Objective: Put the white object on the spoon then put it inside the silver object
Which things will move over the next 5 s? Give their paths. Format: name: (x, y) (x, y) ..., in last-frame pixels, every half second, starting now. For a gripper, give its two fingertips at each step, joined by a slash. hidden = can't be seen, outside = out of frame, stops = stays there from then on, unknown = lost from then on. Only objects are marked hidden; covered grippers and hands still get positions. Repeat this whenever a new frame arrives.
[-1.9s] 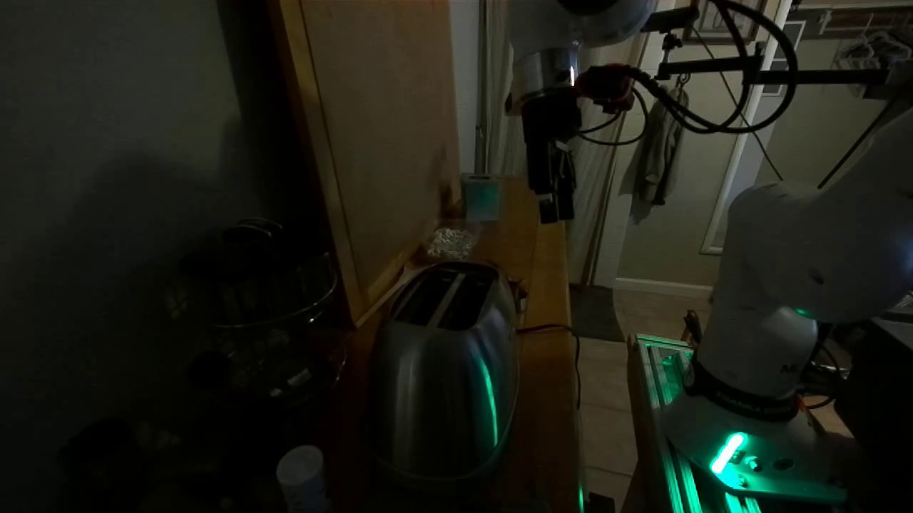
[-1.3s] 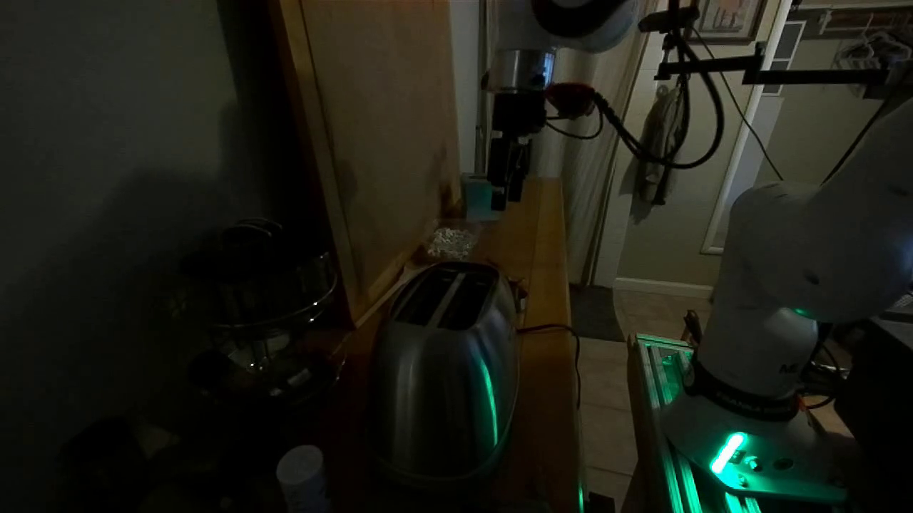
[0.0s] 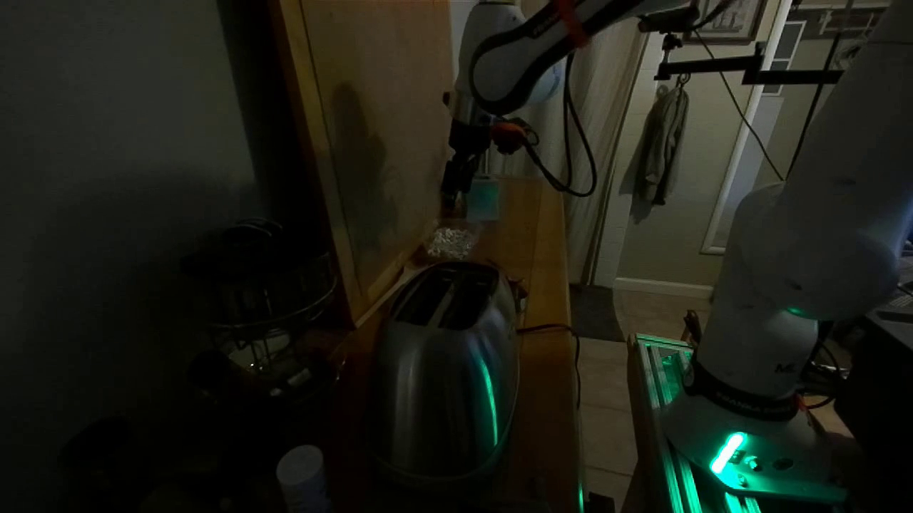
small white piece: (454, 247) (454, 247) (454, 247) (454, 247) (454, 247) (454, 247) (454, 247) (454, 247) (452, 242) (452, 234) (464, 221)
gripper: (464, 191)/(450, 207) (463, 202)/(449, 219) (467, 220)/(457, 233) (472, 226)/(459, 243) (467, 237)/(461, 245) (463, 245)/(463, 246) (462, 242)/(456, 248) (461, 244)/(456, 249) (458, 245)/(458, 246) (451, 234)/(450, 234) (464, 219)/(464, 219)

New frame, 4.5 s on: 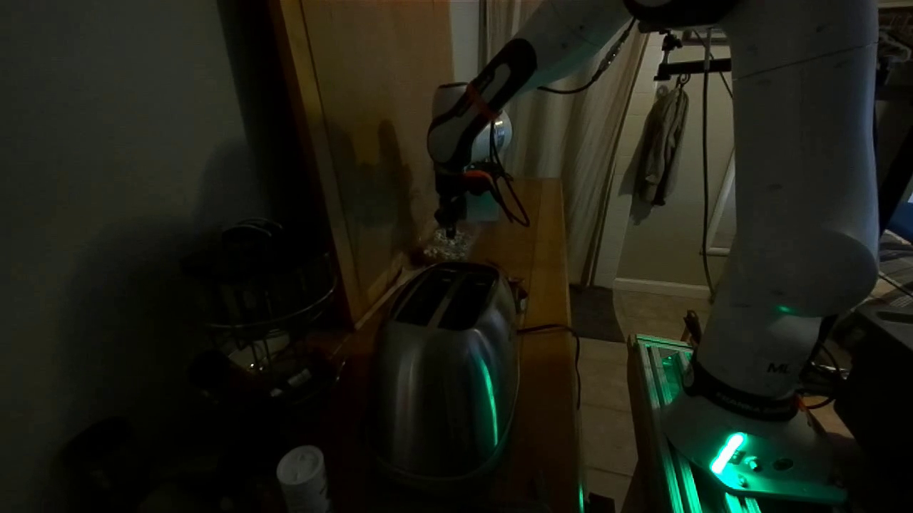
small white piece: (451, 235) (463, 222) (496, 224) (514, 229) (518, 234) (521, 245) (521, 258) (519, 266) (519, 274) stops
gripper: (451, 235)/(451, 236) (462, 220)/(461, 220) (500, 217)/(499, 217) (519, 232)/(518, 232) (519, 231)/(518, 231) (522, 246)/(522, 246) (520, 257)/(520, 257) (519, 265)/(518, 265) (521, 272)/(521, 272) stops

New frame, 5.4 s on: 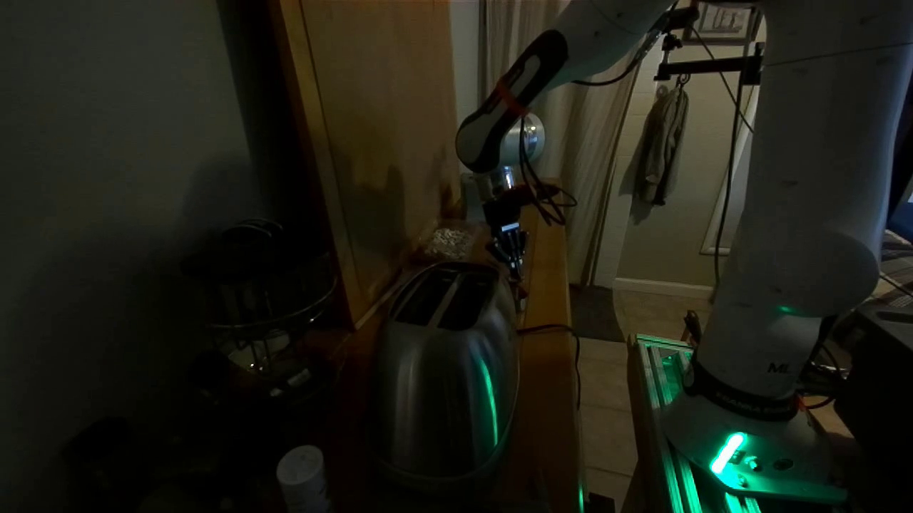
gripper: (519, 276)/(518, 276) (524, 273)/(513, 279) (523, 263)/(500, 274) (512, 263)/(497, 270) (513, 259)/(494, 266) (512, 264)/(499, 268) stops

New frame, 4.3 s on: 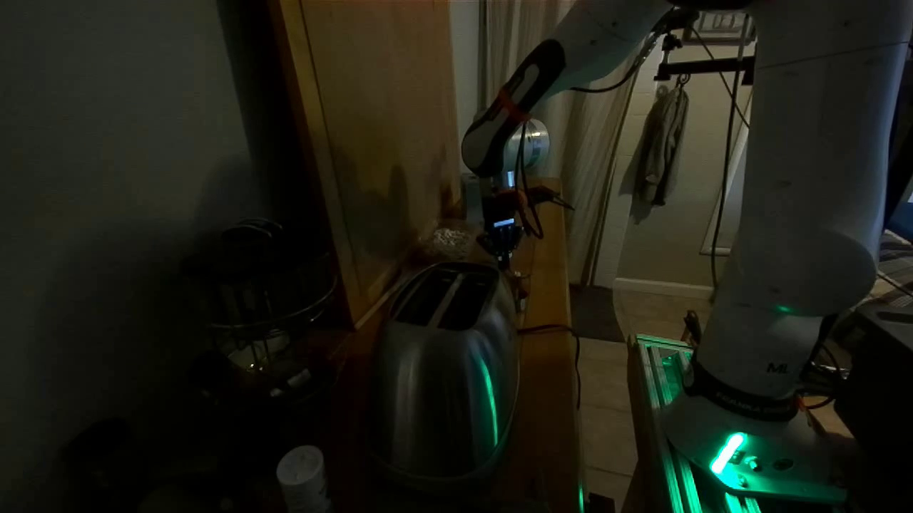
gripper: (506, 267)/(504, 268) (506, 264)/(504, 265) (501, 269)/(499, 269) (498, 278)/(496, 279) (494, 276)/(492, 276) (488, 276)/(487, 277) (482, 276)/(481, 276) (477, 275)/(476, 275) (477, 280)/(476, 280) (476, 276)/(476, 276) (483, 278)/(483, 279)

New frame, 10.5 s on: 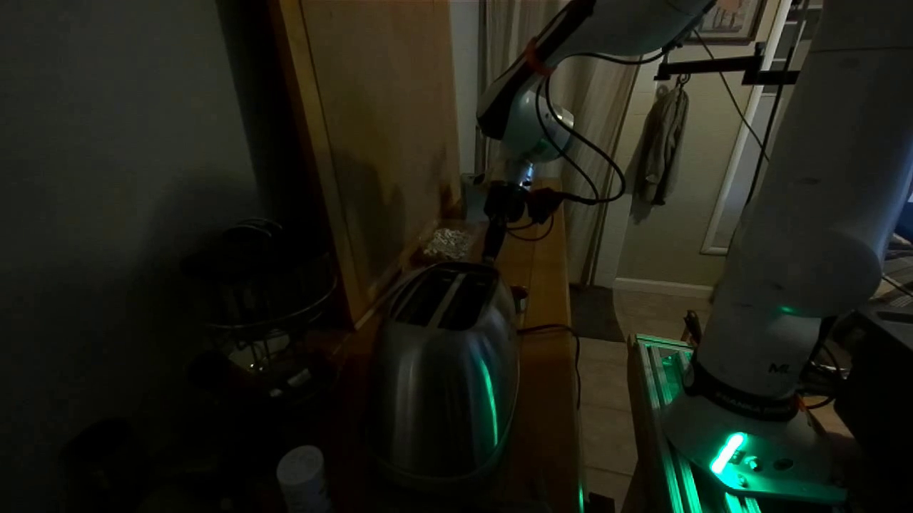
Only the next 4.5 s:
metal spoon: hidden hidden hidden (494, 273) (492, 270) (499, 267) (507, 264) stops
gripper: (486, 277)/(486, 277) (485, 278)/(485, 278) (485, 277)/(485, 276) (484, 272)/(484, 271) (477, 265)/(477, 265) (486, 259)/(485, 260) (499, 258)/(498, 259) (503, 261)/(501, 262) stops

